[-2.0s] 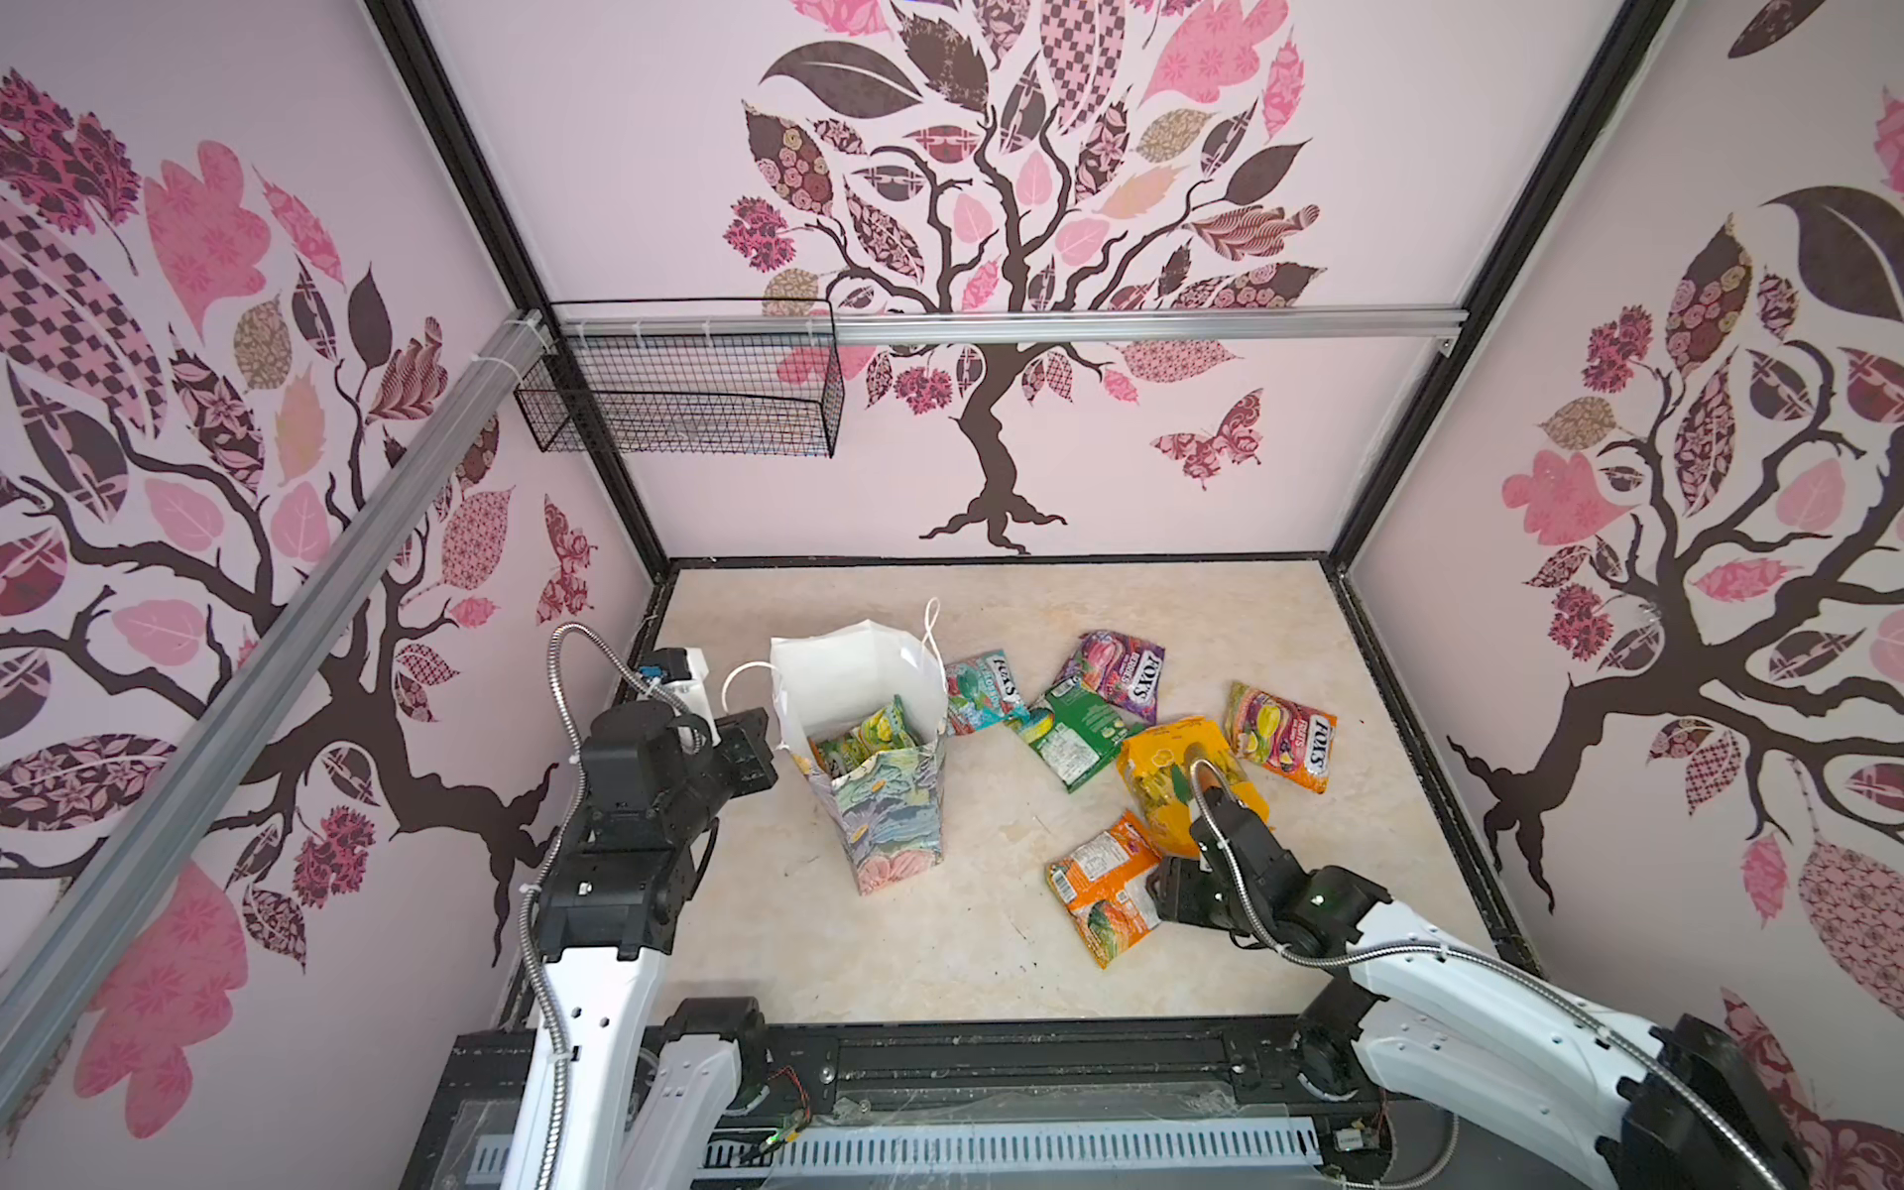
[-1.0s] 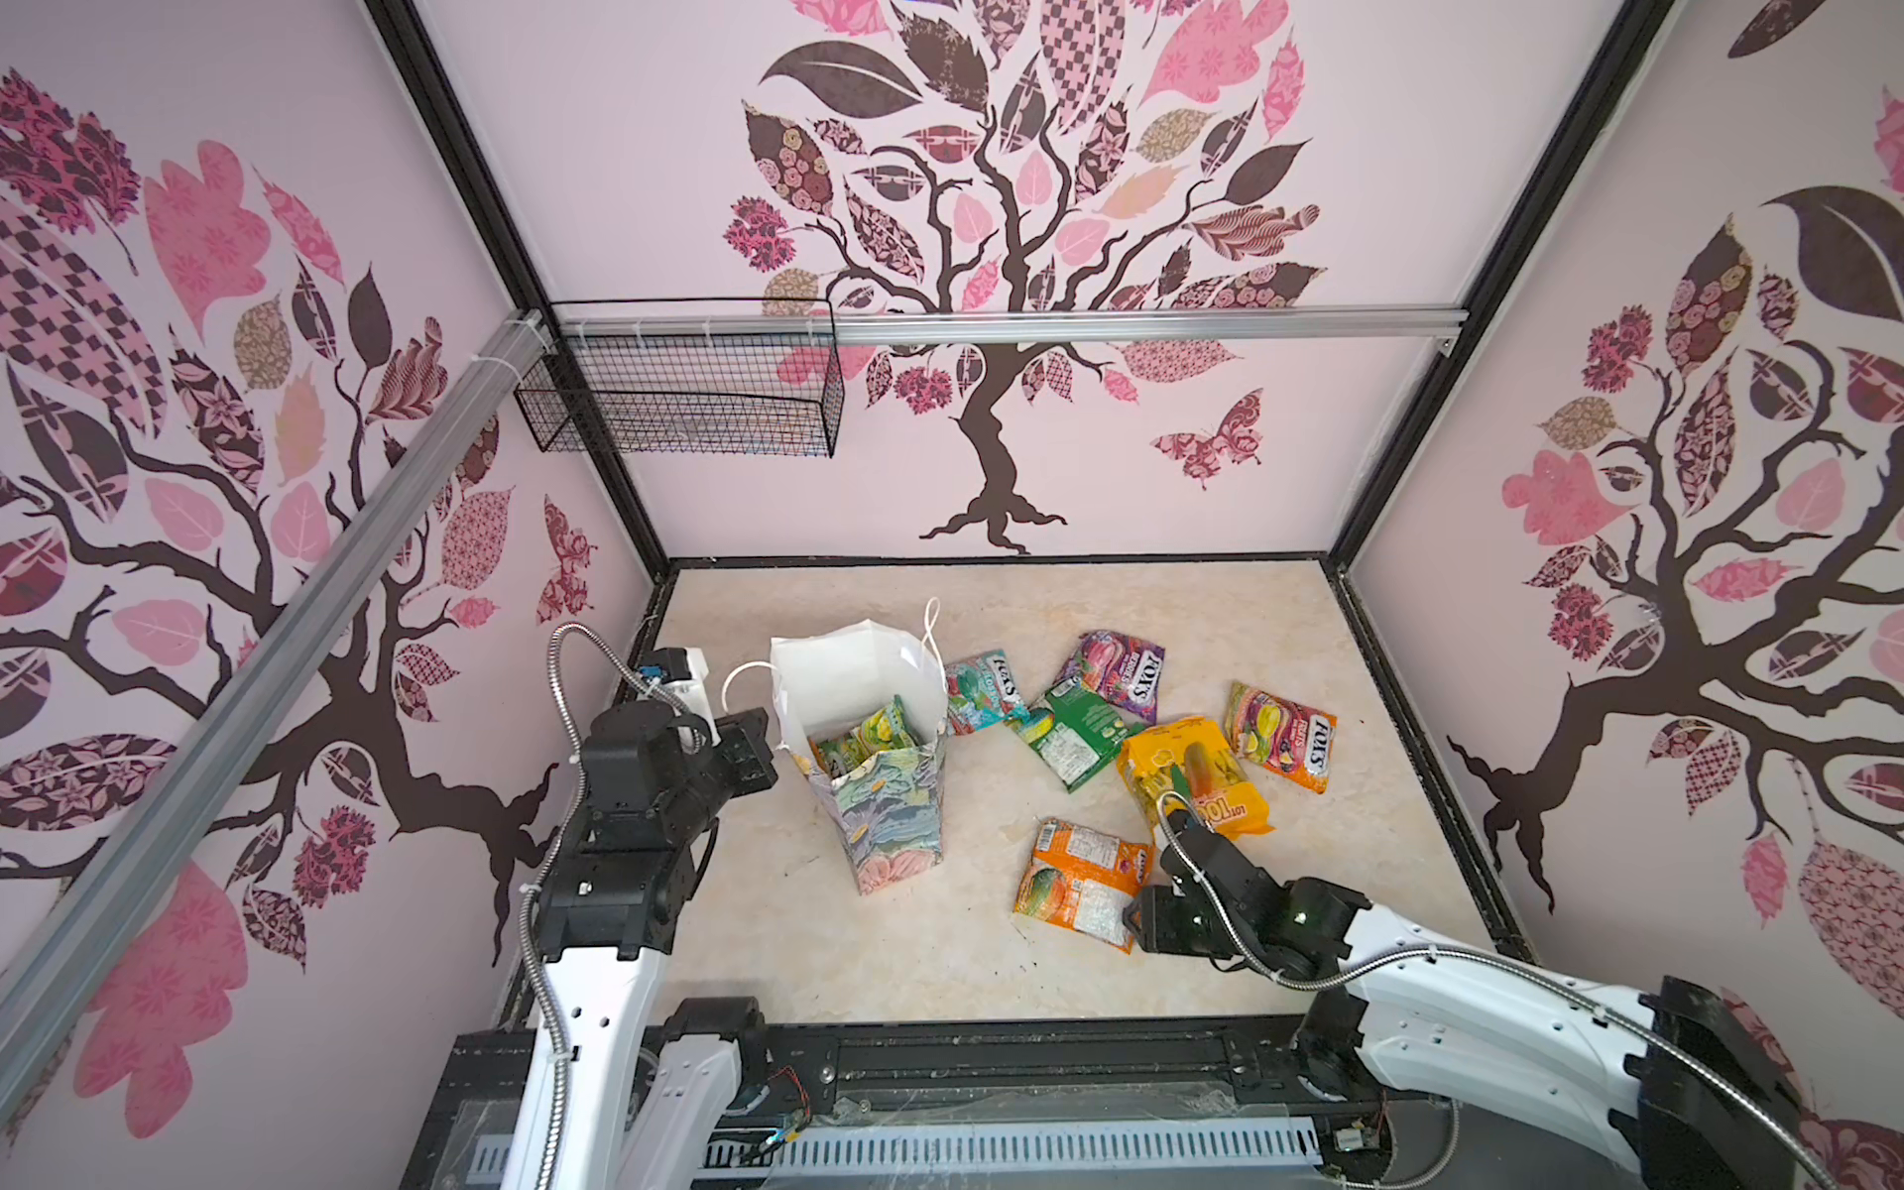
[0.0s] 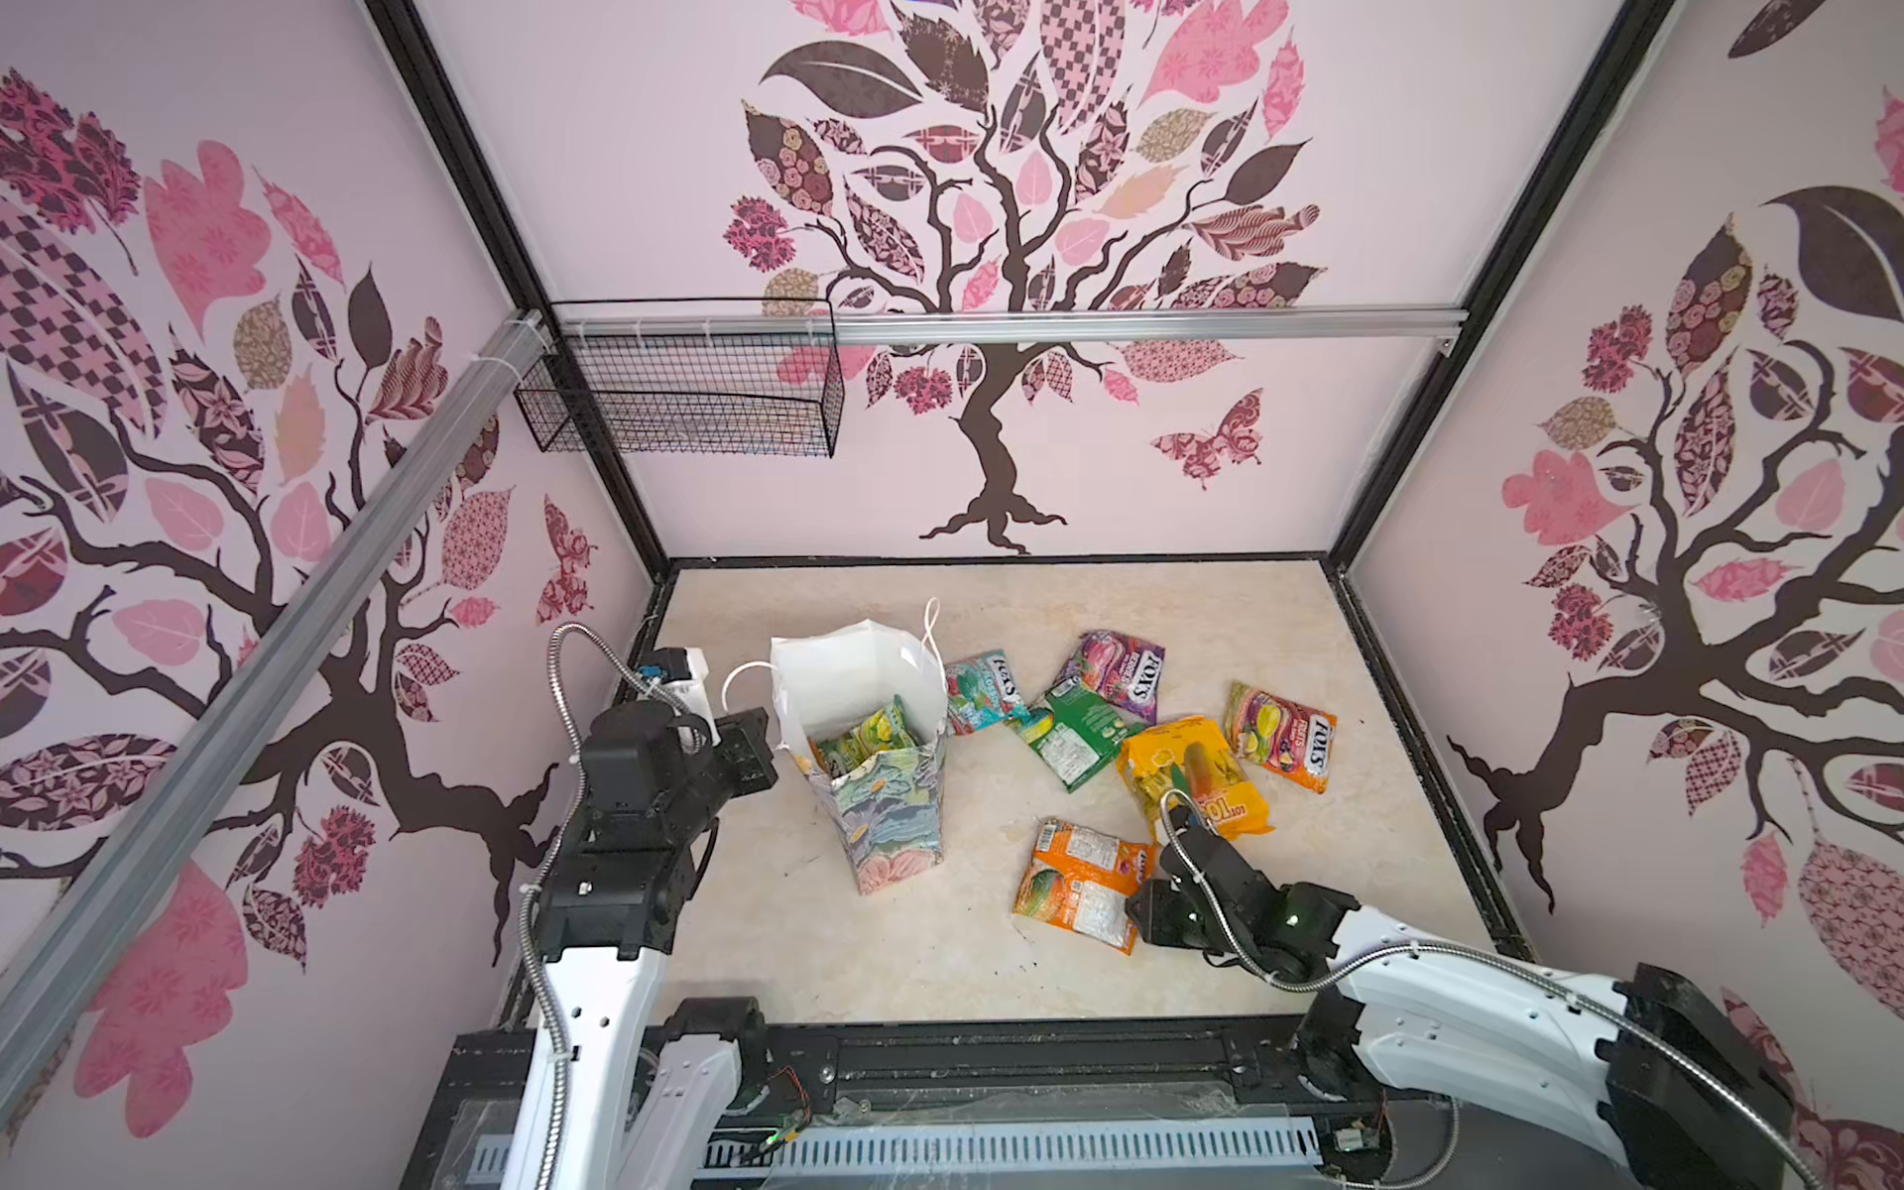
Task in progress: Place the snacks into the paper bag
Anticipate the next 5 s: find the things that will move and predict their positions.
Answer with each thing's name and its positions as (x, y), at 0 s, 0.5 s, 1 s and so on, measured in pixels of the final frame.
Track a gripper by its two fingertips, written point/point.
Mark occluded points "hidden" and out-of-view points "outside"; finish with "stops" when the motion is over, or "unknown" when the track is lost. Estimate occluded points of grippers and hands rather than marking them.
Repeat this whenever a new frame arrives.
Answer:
orange snack packet: (1083, 884) (1080, 878) (1076, 870) (1082, 853) (1084, 816) (1054, 770) (1018, 717) (960, 654) (897, 636) (868, 664) (857, 706)
right gripper: (1125, 904)/(1136, 890) (1123, 894)/(1132, 886) (1120, 884)/(1129, 875) (1108, 863)/(1117, 854) (1085, 823)/(1094, 814) (1055, 768)/(1064, 759) (1007, 703)/(1016, 694) (950, 638)/(959, 629) (887, 623)/(896, 614) (852, 666)/(861, 656) (831, 729)/(840, 717)

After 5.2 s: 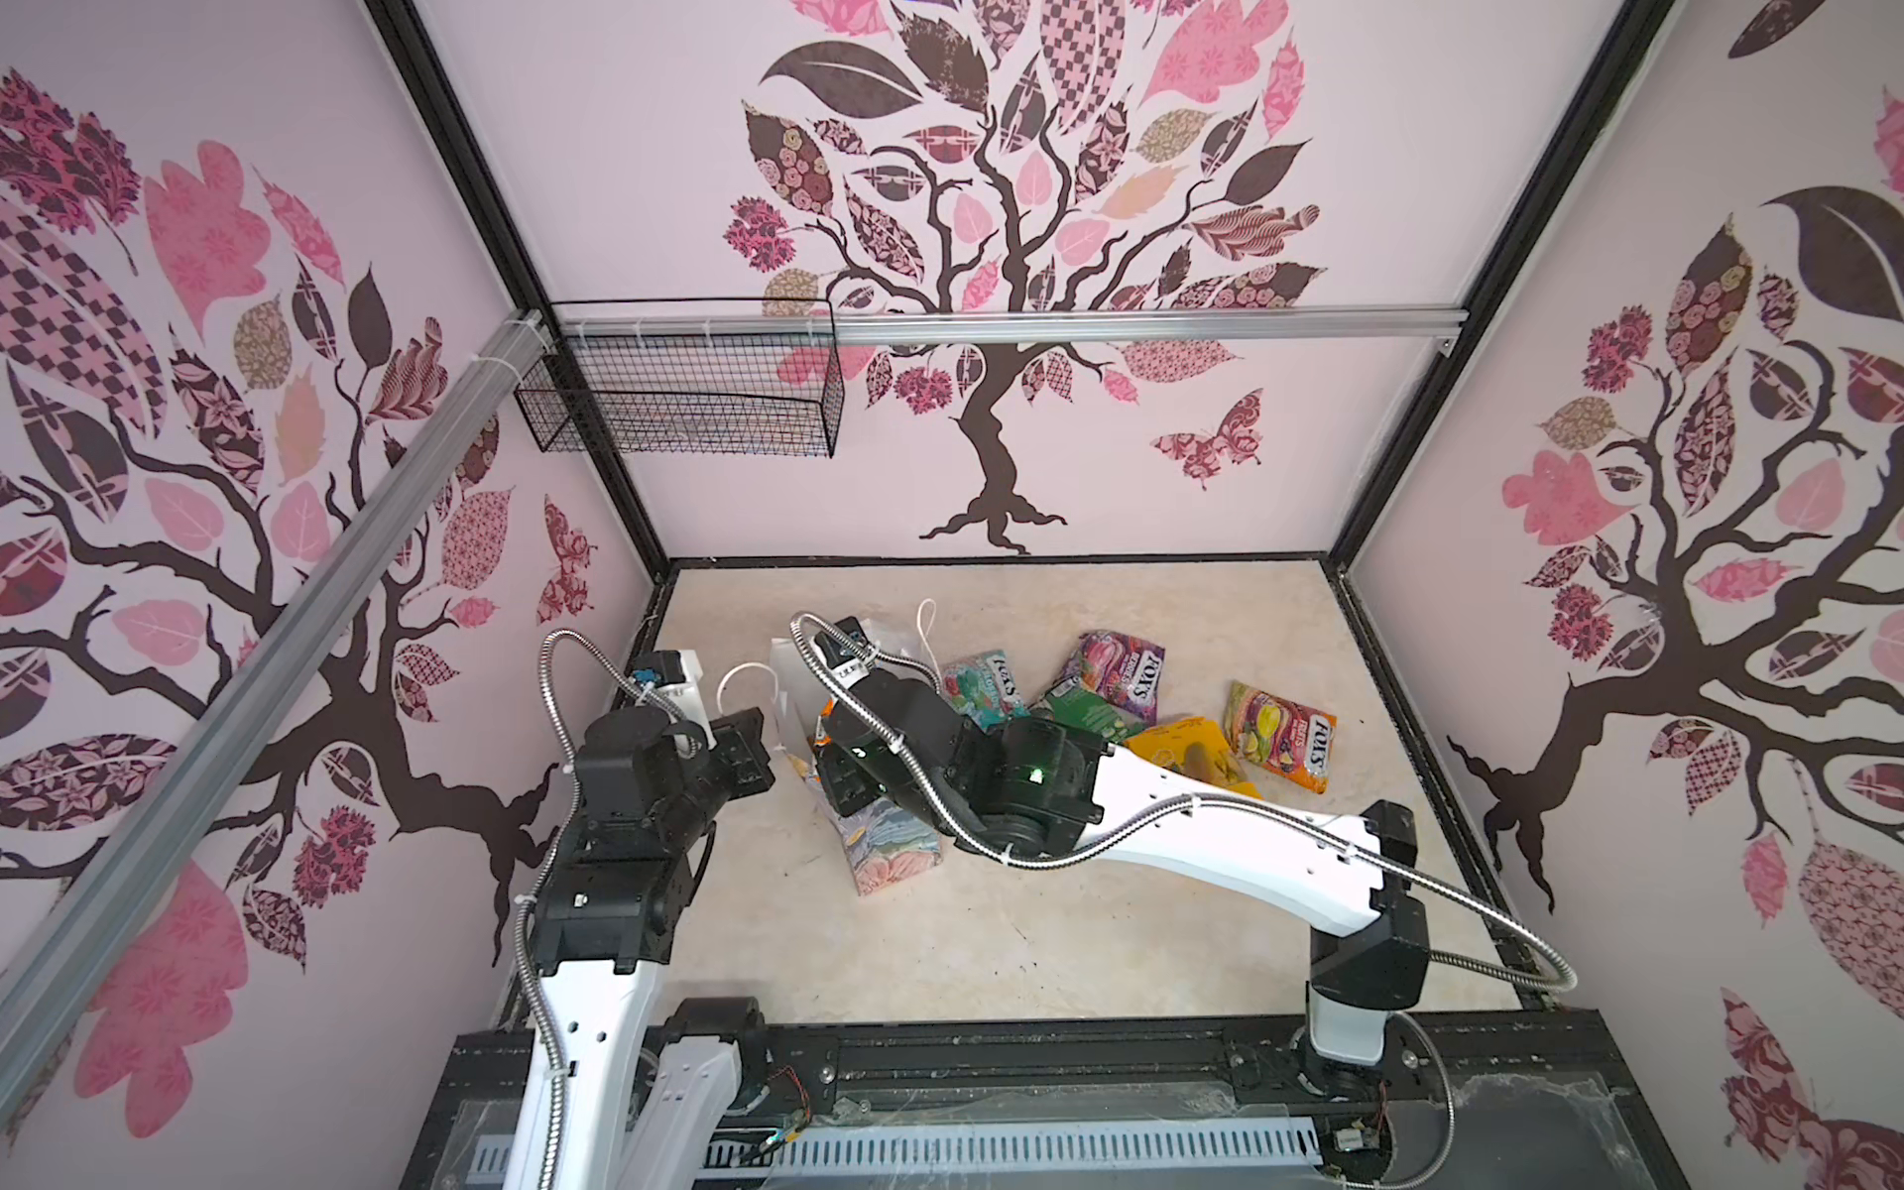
orange snack packet: (854, 720) hidden hidden hidden hidden hidden hidden (869, 779) stops
right gripper: (824, 750)/(833, 738) (827, 754)/(836, 743) (832, 760)/(841, 748) (848, 771)/(857, 759) (851, 782)/(866, 759) (848, 791)/(869, 759) (844, 790)/(866, 756) (839, 789)/(863, 753) (1010, 760)/(1009, 722) (1085, 786)/(1100, 760) (1078, 802)/(1101, 778)

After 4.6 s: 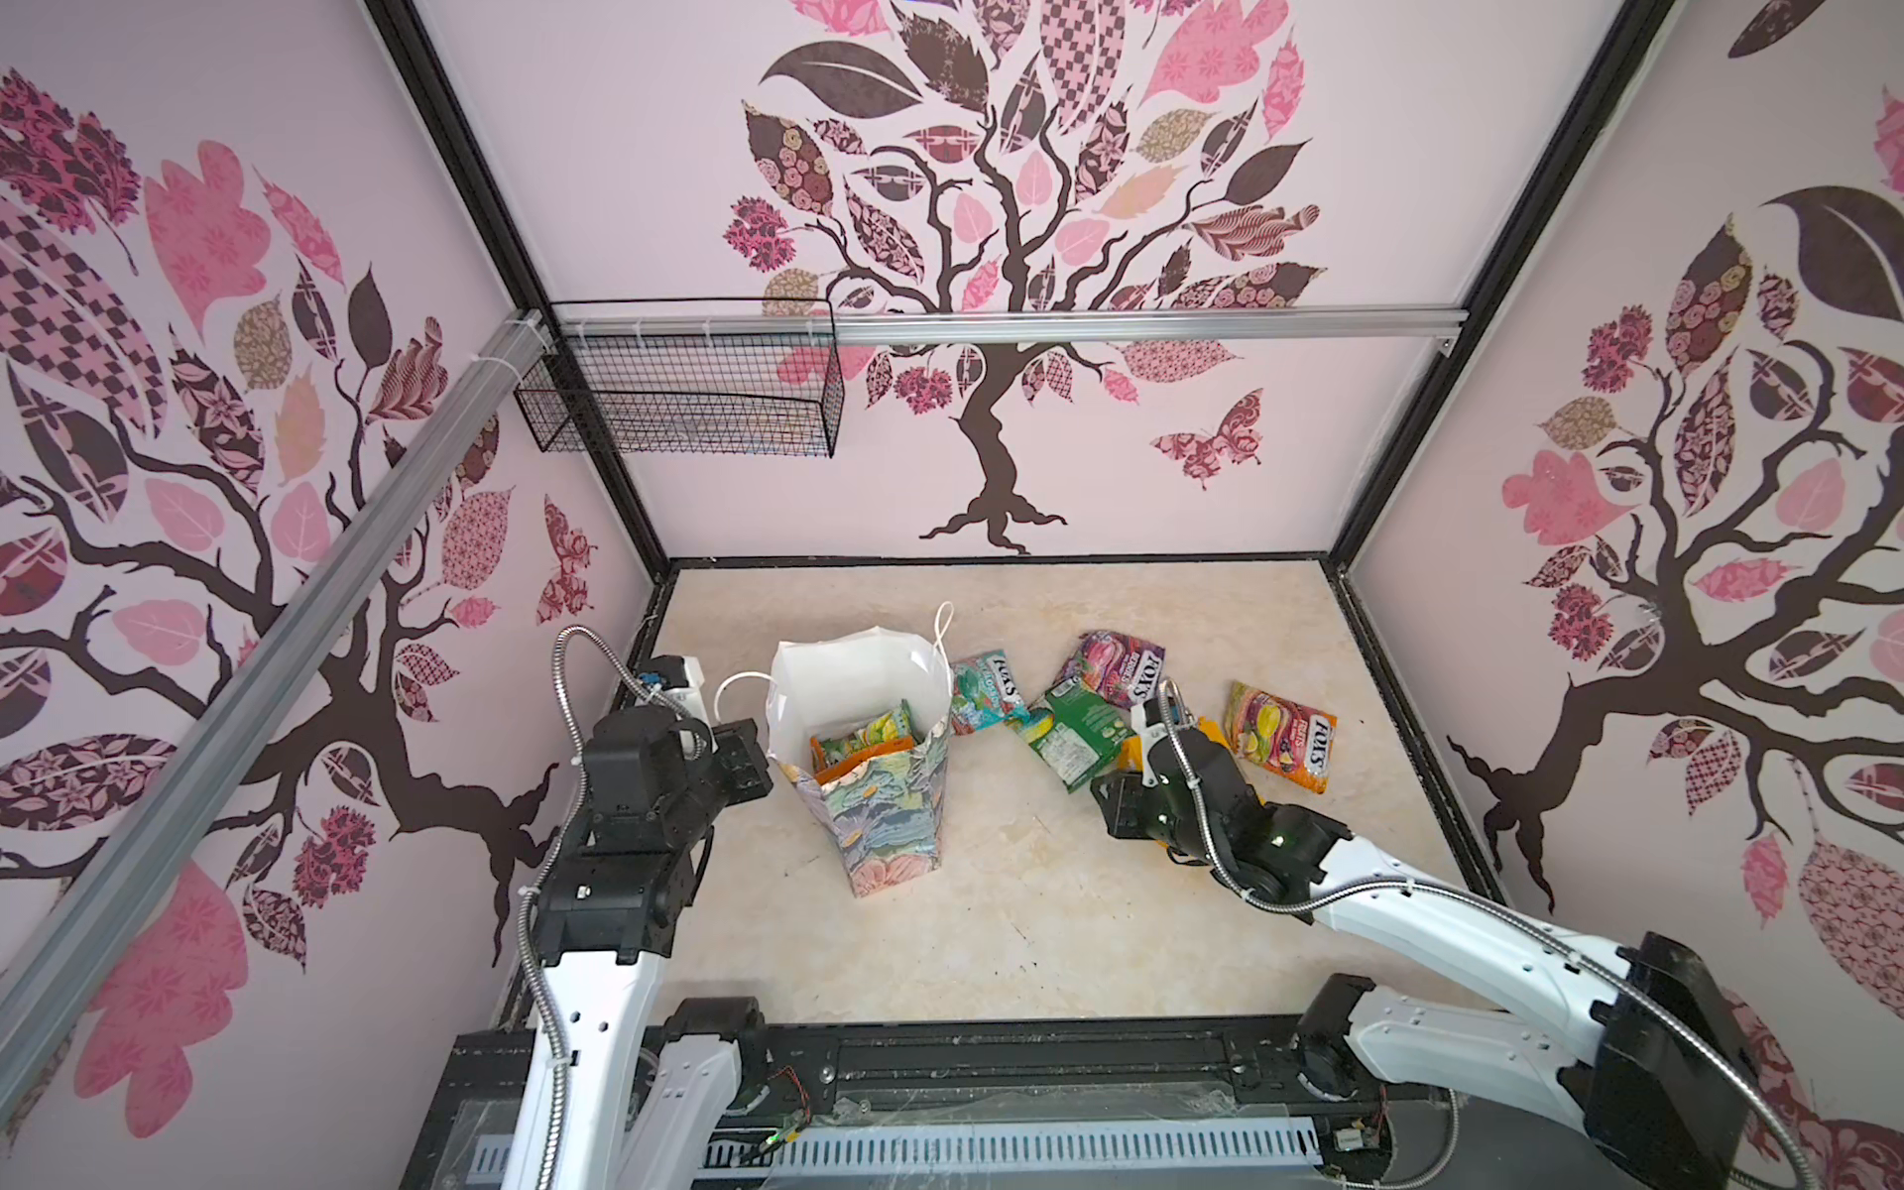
right gripper: (1092, 791)/(1110, 768) (1076, 804)/(1100, 780) (1062, 805)/(1091, 783) (1059, 799)/(1089, 778) (1055, 793)/(1087, 772) (1055, 786)/(1086, 767) (1059, 779)/(1084, 763) (1066, 774)/(1081, 764) (1072, 773)/(1084, 765) (1080, 771)/(1090, 762) (1081, 751)/(1090, 742)

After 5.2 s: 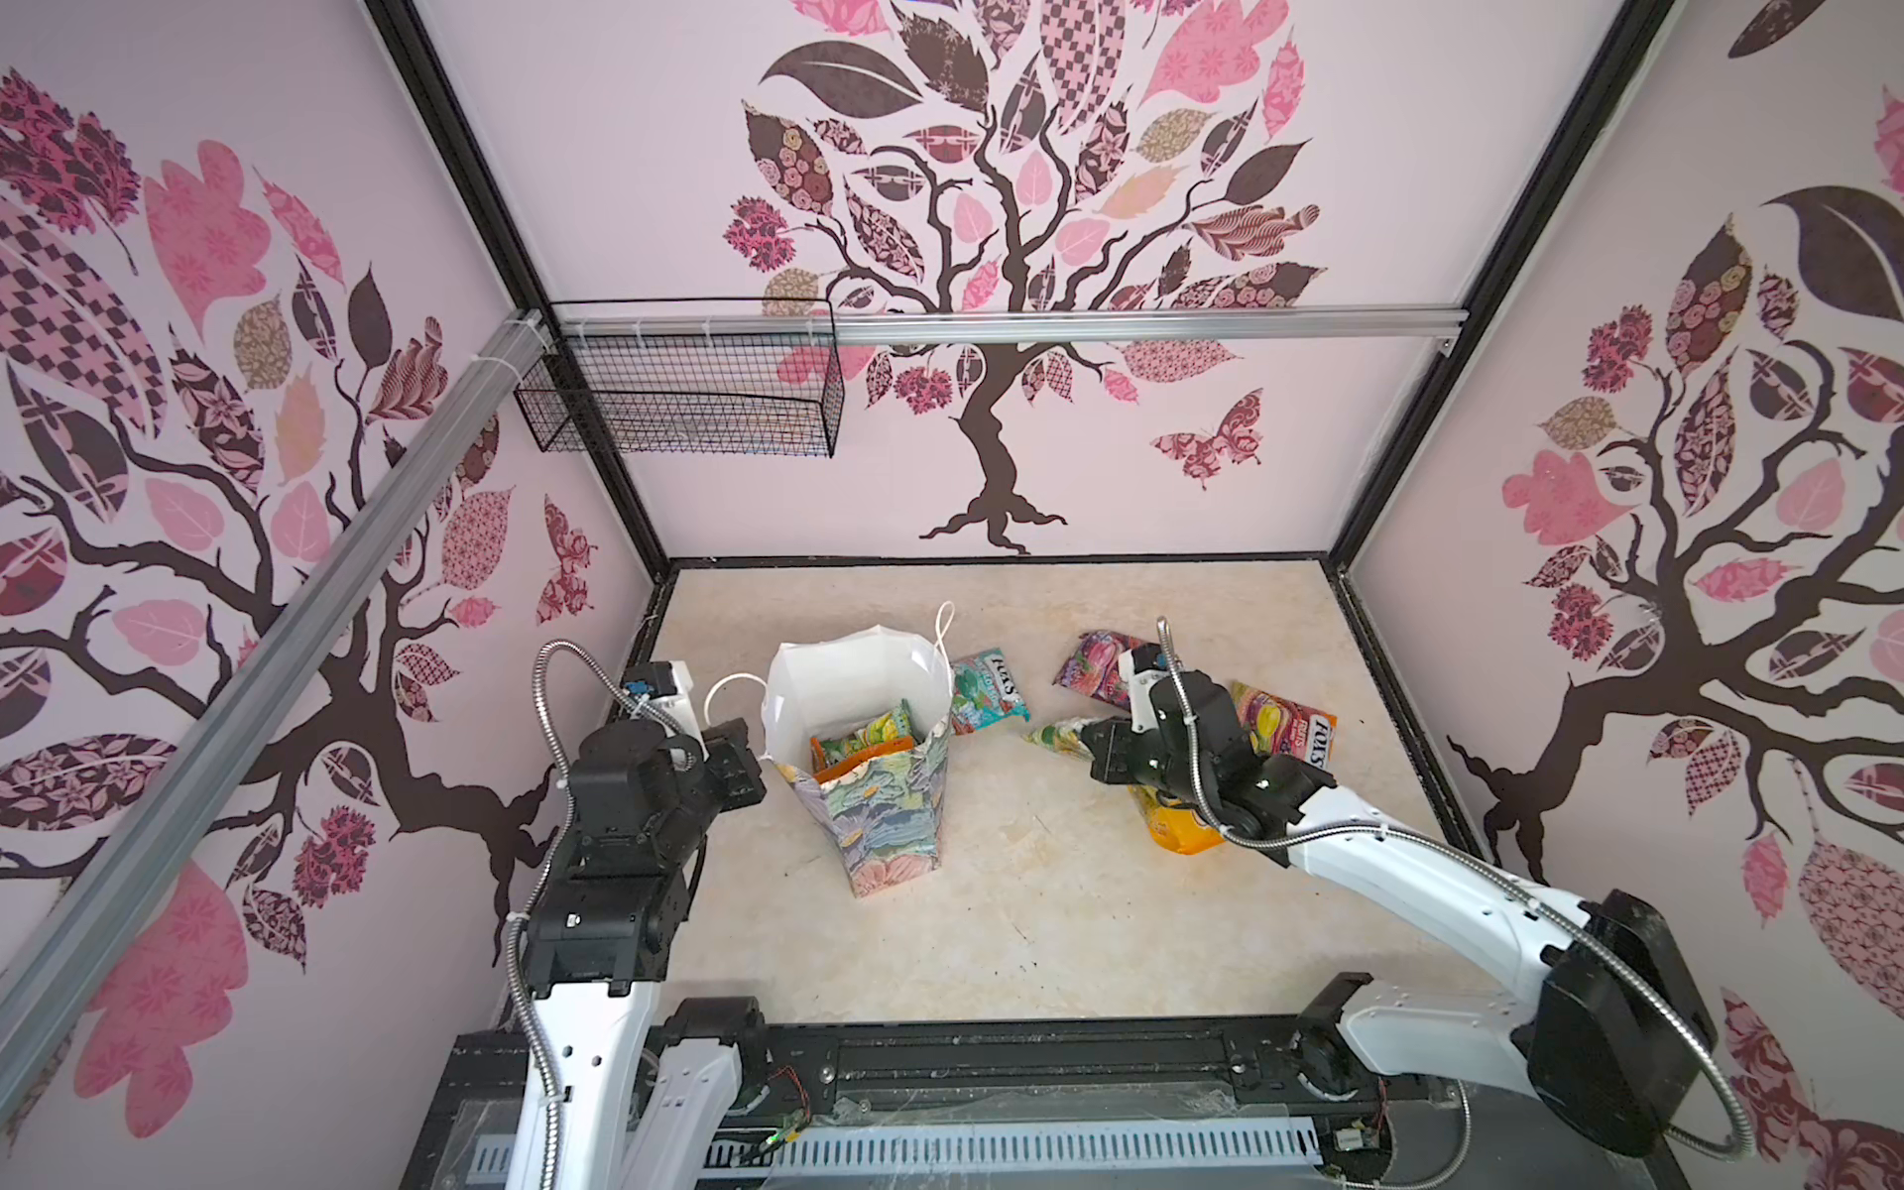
green snack packet: (1080, 741) (1072, 741) (1039, 730) (1011, 709) (939, 687) (856, 665) (828, 672) (832, 675) (830, 685) stops
right gripper: (1080, 738)/(1089, 729) (1070, 735)/(1079, 726) (1045, 723)/(1054, 714) (1032, 701)/(1041, 692) (957, 675)/(966, 666) (866, 648)/(875, 639) (819, 660)/(831, 651) (820, 660)/(832, 651) (814, 671)/(826, 662) stops

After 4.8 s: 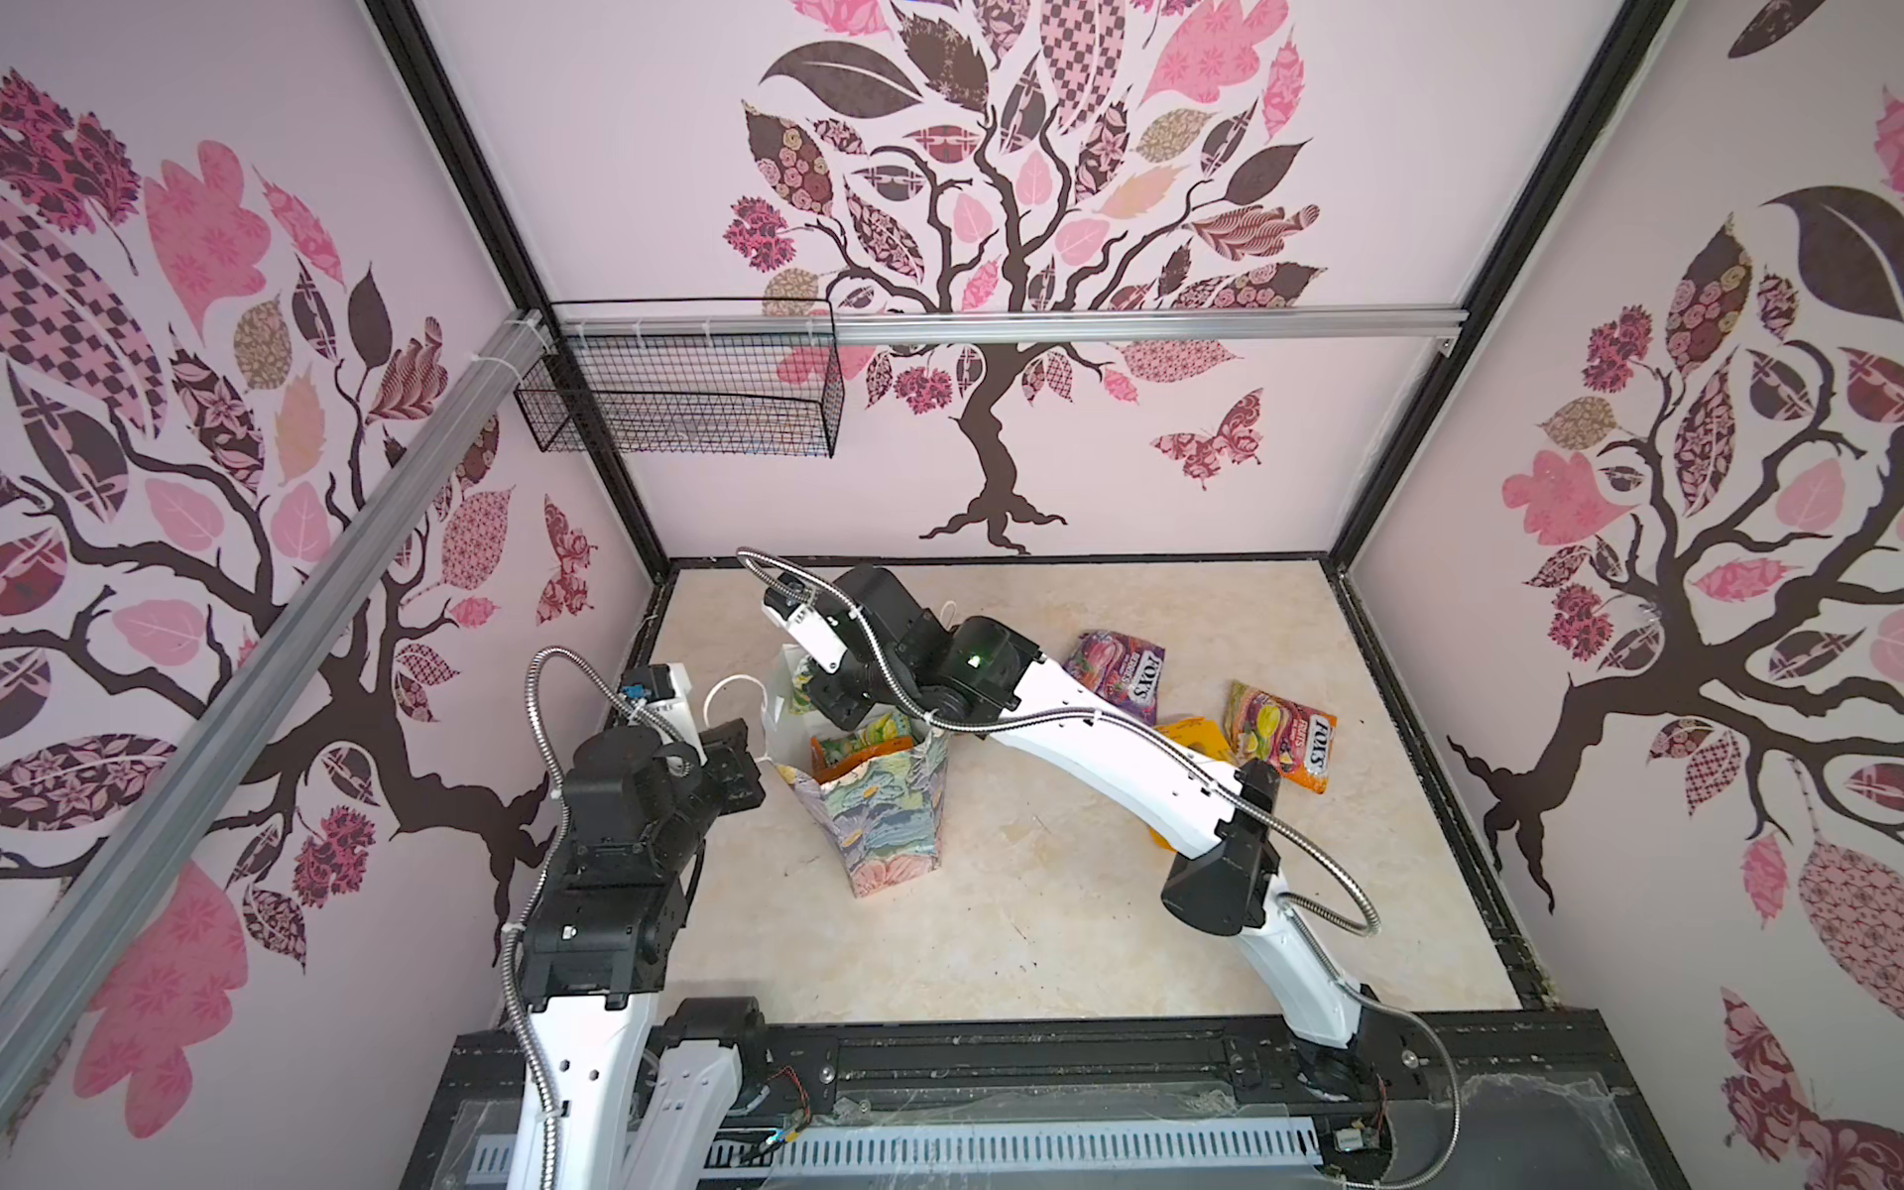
green snack packet: (830, 693) (836, 705) (839, 711) (846, 733) stops
teal snack packet: hidden hidden hidden hidden (979, 693) (979, 693) (979, 693) (979, 693) (979, 693) (983, 695) (1007, 738)
right gripper: (809, 681)/(821, 672) (809, 687)/(824, 678) (809, 690)/(833, 675) (802, 678)/(836, 660) (803, 644)/(838, 624) (951, 646)/(989, 616) (1045, 661)/(1080, 638) (985, 669)/(1012, 648) (944, 662)/(970, 645) (950, 671)/(970, 660) (973, 713)/(991, 704)

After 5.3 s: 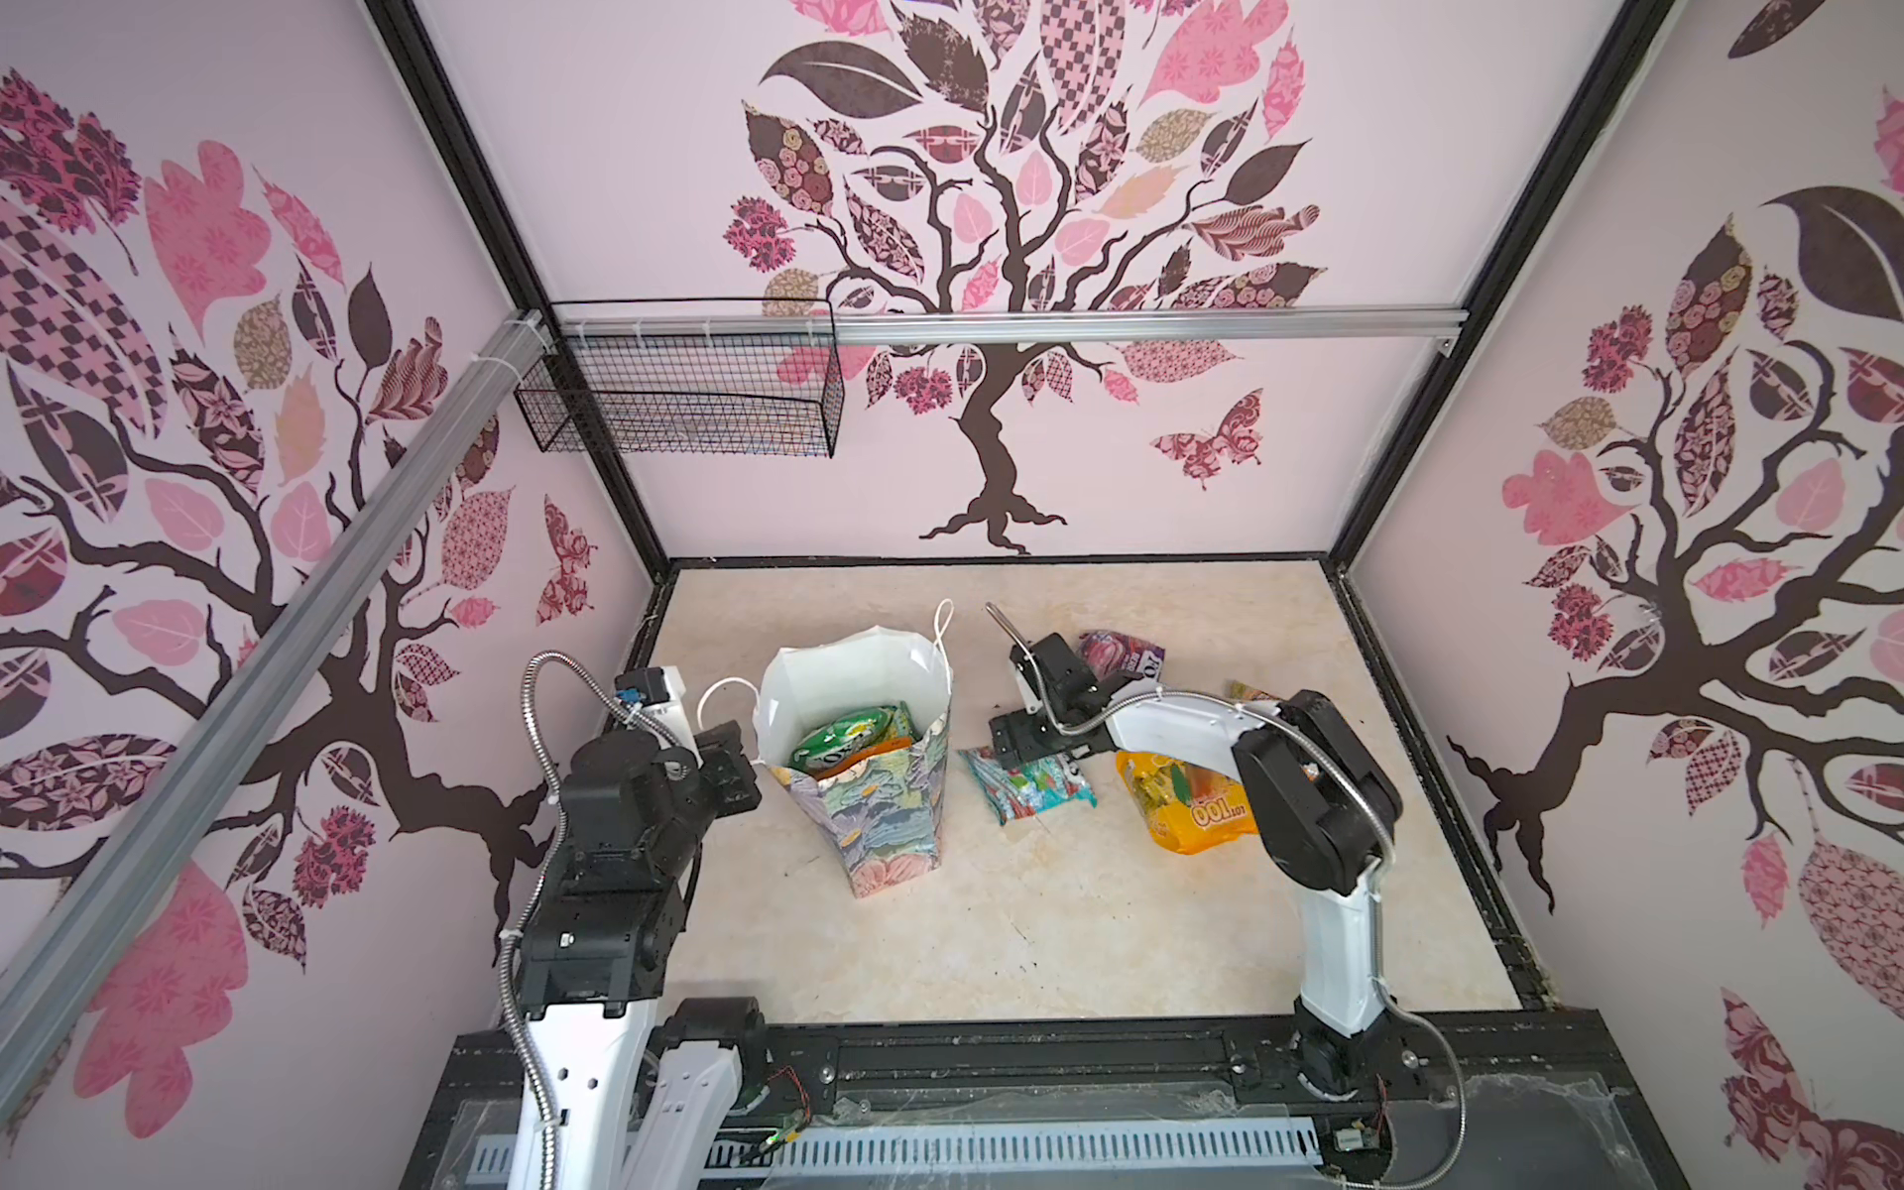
teal snack packet: (1029, 779) (1036, 808) (1032, 806) (1029, 806) (1020, 806) (1011, 806) (1017, 808) (1020, 812) (1018, 819) (1037, 818) (1059, 815)
right gripper: (994, 750)/(1011, 741) (1035, 796)/(1051, 778) (1056, 829)/(1072, 802) (1041, 840)/(1053, 813) (1026, 852)/(1038, 823) (1011, 863)/(1023, 833) (1008, 857)/(1021, 833) (1008, 853)/(1021, 834) (1013, 851)/(1023, 838) (1036, 845)/(1045, 833) (1059, 839)/(1068, 827)

